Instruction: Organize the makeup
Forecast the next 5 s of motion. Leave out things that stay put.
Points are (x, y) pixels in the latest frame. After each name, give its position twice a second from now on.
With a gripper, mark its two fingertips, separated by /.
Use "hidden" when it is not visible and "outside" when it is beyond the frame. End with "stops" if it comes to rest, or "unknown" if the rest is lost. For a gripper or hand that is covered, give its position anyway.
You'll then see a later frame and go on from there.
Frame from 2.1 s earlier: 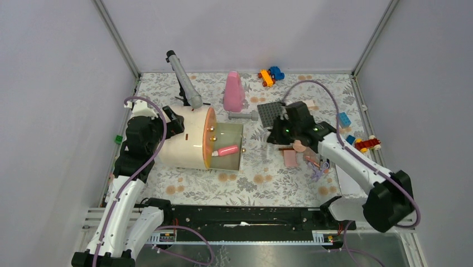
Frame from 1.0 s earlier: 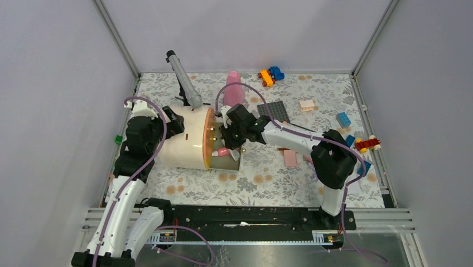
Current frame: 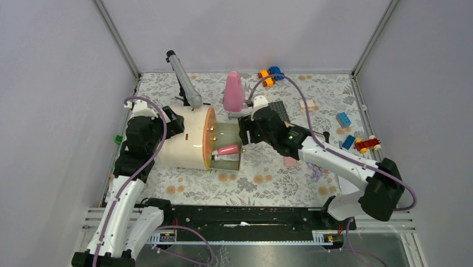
black makeup brush: (327, 148) (327, 148) (327, 148) (327, 148) (327, 148) (327, 148) (327, 148) (327, 148) hidden hidden (316, 150)
robot's right gripper: (240, 134)/(255, 128) (295, 133)/(312, 139) (296, 136)/(316, 143) (295, 139)/(315, 146) (294, 137)/(313, 143) (313, 134)/(330, 145) (332, 145)/(345, 162) (318, 149)/(330, 163) (293, 151)/(305, 159) (303, 141)/(320, 150) (292, 138)/(308, 146)

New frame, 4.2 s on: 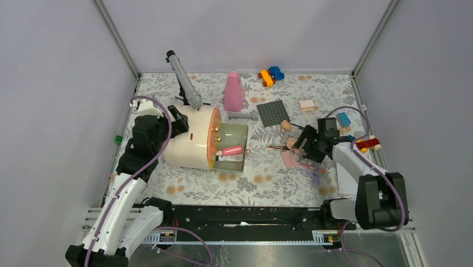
cream round makeup organizer: (192, 137) (192, 137) (192, 137) (187, 138) (181, 140) (181, 139) (183, 138) (185, 137) (187, 136) stops
grey-green drawer: (231, 148) (231, 148) (231, 148) (227, 146) (221, 145) (222, 144) (223, 144) stops
yellow drawer: (214, 139) (214, 139) (214, 139) (209, 139) (203, 139) (203, 139) (205, 138) (207, 138) (209, 137) stops
white cosmetic tube: (231, 159) (231, 159) (231, 159) (227, 157) (222, 154) (222, 153) (224, 153) (225, 153) (227, 153) stops
pink tube with white cap: (230, 151) (230, 151) (230, 151) (226, 149) (220, 147) (220, 147) (222, 147) (224, 146) (226, 146) stops
robot's left gripper: (164, 124)/(186, 117) (164, 123)/(186, 117) (164, 124)/(186, 117) (163, 125)/(184, 118) (153, 130)/(175, 121) (154, 128)/(176, 119) (164, 121)/(184, 115) stops
robot's right gripper: (293, 147)/(307, 156) (303, 143)/(320, 151) (275, 132)/(292, 137) (227, 123)/(244, 126) (204, 123)/(222, 125) (220, 125)/(240, 125) (274, 128)/(295, 133) (285, 139)/(306, 141) (270, 143)/(289, 145) (257, 147)/(275, 150) (241, 137)/(259, 141)

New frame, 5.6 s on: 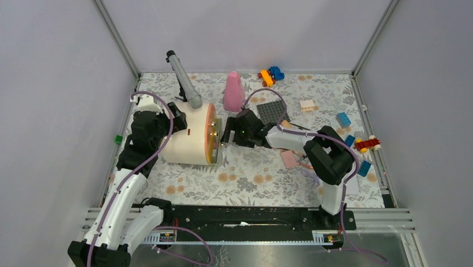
cream round makeup organizer: (188, 133) (190, 133) (196, 134) (200, 135) stops
yellow drawer: (211, 136) (212, 136) (218, 137) (222, 137) (222, 137) (222, 137) (227, 138) (232, 139) (237, 139) stops
robot's left gripper: (164, 120)/(185, 114) (166, 118)/(188, 114) (175, 117)/(194, 115) (177, 120)/(193, 117) stops
robot's right gripper: (222, 141)/(239, 144) (216, 141)/(232, 145) (224, 145)/(241, 148) (239, 143)/(257, 146) (232, 139)/(243, 145) (224, 135)/(229, 140) (224, 135)/(226, 137) (241, 139)/(243, 141) (256, 141)/(258, 143) (264, 139)/(272, 145) (260, 128)/(277, 132)

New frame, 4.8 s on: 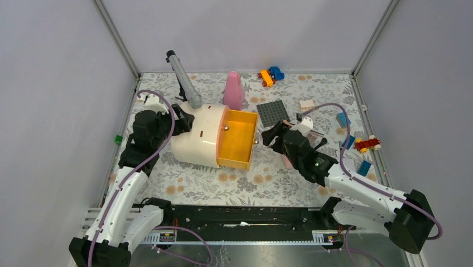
robot's right gripper: (263, 132)/(276, 137) (251, 119)/(269, 120) (233, 111)/(251, 110) (226, 116)/(244, 113) (240, 114)/(260, 112) (250, 128)/(263, 127) (256, 126)/(260, 125) (253, 124)/(266, 123) (291, 116)/(304, 120) (303, 131)/(314, 136) (304, 131)/(315, 137)

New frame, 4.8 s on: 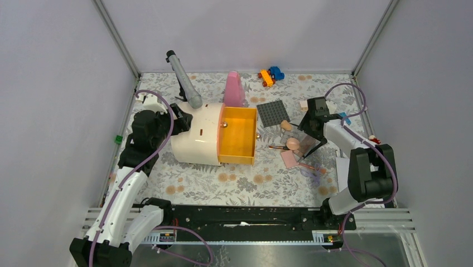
brown eyeshadow palette: (305, 145) (305, 145) (305, 145) (306, 146) (306, 146) (308, 141) (305, 132) (273, 116) (246, 129) (239, 138) (240, 139)
robot's right gripper: (303, 129)/(314, 135) (303, 133)/(314, 139) (303, 133)/(316, 141) (304, 139)/(317, 146) (305, 137)/(315, 143) (311, 126)/(322, 131) (311, 119)/(323, 124) (268, 97)/(281, 98) (237, 114)/(249, 114) (233, 125)/(246, 124) (231, 123)/(249, 122)

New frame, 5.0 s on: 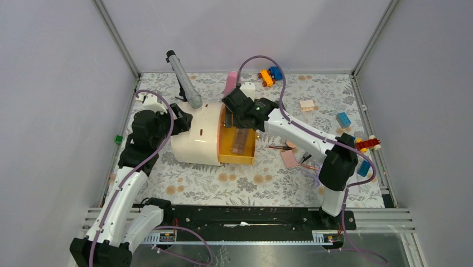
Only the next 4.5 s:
pink rectangular compact: (289, 159) (289, 159) (289, 159) (289, 157) (289, 146) (289, 135) (272, 129) (243, 128) (240, 135) (229, 130)
robot's right gripper: (231, 122)/(249, 122) (277, 108)/(299, 113) (281, 158)/(302, 155) (276, 158)/(295, 154) (281, 157)/(293, 155) (285, 144)/(297, 143) (261, 107)/(275, 108) (234, 119)/(247, 120) (233, 127)/(246, 127) (229, 120)/(245, 121)

